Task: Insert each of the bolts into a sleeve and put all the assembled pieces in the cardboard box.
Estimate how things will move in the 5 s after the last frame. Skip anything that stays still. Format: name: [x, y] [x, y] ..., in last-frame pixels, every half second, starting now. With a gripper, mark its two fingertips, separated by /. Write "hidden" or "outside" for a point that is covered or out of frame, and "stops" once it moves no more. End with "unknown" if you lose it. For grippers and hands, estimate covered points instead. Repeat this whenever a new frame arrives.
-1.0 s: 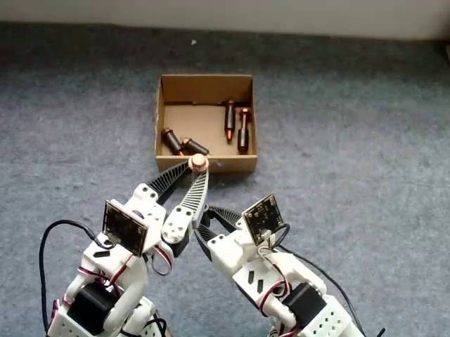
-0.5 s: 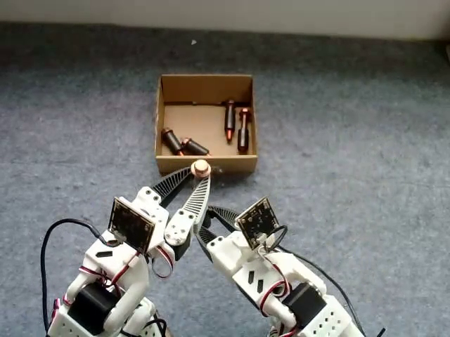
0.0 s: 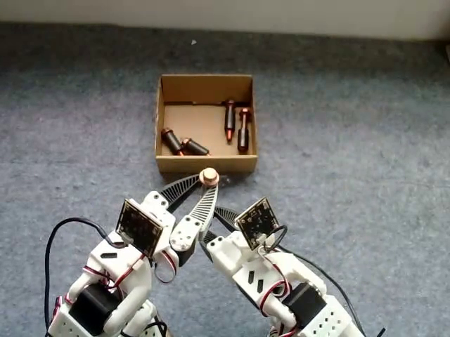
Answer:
copper bolt: [208, 187] [206, 185] [202, 181] [198, 176] [202, 186] [204, 191] [218, 180] [225, 147] [211, 121] [217, 131] [222, 138]
black sleeve: [205, 218] [206, 213] [206, 202] [205, 202] [206, 200] [206, 197] [218, 182] [225, 147] [210, 121] [216, 130] [221, 137]
left gripper: [201, 176]/[217, 183] [198, 173]/[214, 180] [192, 168]/[209, 174] [187, 163]/[205, 168] [181, 168]/[209, 180] [170, 168]/[205, 182] [142, 168]/[178, 176] [126, 183]/[154, 185] [138, 197]/[157, 199] stops
right gripper: [193, 218]/[209, 207] [196, 212]/[212, 200] [197, 199]/[211, 188] [195, 200]/[209, 188] [196, 198]/[211, 187] [197, 195]/[212, 185] [208, 182]/[224, 175] [215, 146]/[233, 143] [203, 125]/[219, 121] [213, 139]/[227, 137] [224, 155]/[236, 153]

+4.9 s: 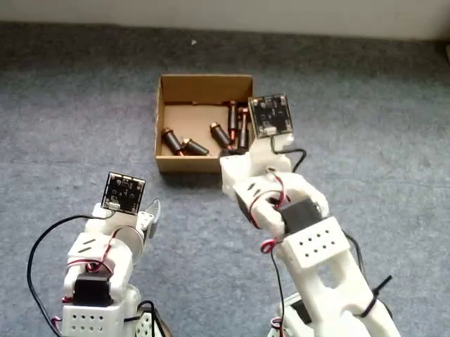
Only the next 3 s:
left gripper: [138, 197]/[157, 199] [138, 197]/[157, 198] [138, 197]/[157, 198] [140, 208]/[157, 209] [142, 220]/[158, 222] [143, 232]/[158, 235] [143, 232]/[158, 235]
right gripper: [221, 151]/[233, 149] [238, 171]/[247, 169] [256, 190]/[261, 189] [261, 218]/[266, 216] [265, 240]/[270, 237] stops

